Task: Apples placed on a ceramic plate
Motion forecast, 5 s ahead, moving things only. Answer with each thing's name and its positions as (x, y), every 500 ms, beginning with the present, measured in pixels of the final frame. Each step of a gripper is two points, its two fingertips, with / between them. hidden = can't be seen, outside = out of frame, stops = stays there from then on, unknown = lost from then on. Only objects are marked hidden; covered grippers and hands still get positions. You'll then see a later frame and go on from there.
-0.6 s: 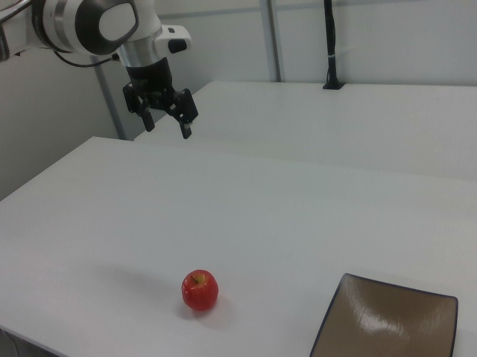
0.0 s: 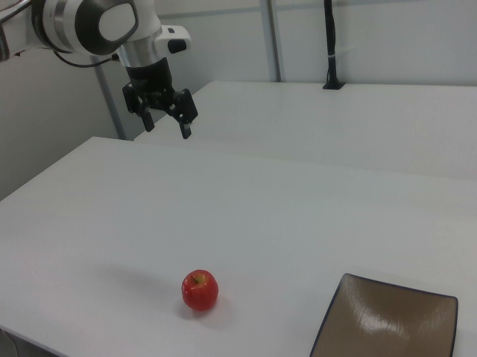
red apple: (200, 290) (200, 290) (200, 290) (200, 290) (200, 290) (200, 290) (200, 290) (200, 290) (200, 291) (202, 289) (194, 252)
gripper: (187, 137)/(153, 131) (187, 137)/(153, 131) (187, 141)/(153, 135) (165, 166)/(127, 161) (161, 219)/(121, 217) (181, 256)/(142, 258) (208, 273)/(171, 275) (218, 288)/(182, 289) (220, 294)/(183, 296) (218, 297)/(189, 299) (218, 270)/(189, 272)

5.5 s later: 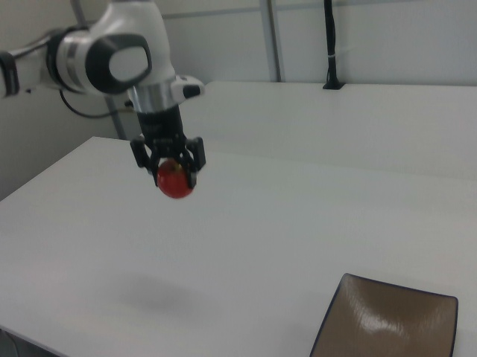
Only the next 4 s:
red apple: (175, 178) (225, 189) (283, 213) (349, 269) (373, 310) (375, 317) (377, 325) stops
gripper: (192, 185)/(162, 184) (222, 171)/(189, 170) (312, 218)/(273, 219) (372, 277)/(333, 276) (395, 317)/(355, 317) (402, 336)/(360, 336) (408, 322)/(355, 323) (335, 207)/(288, 203) (227, 135)/(197, 116)

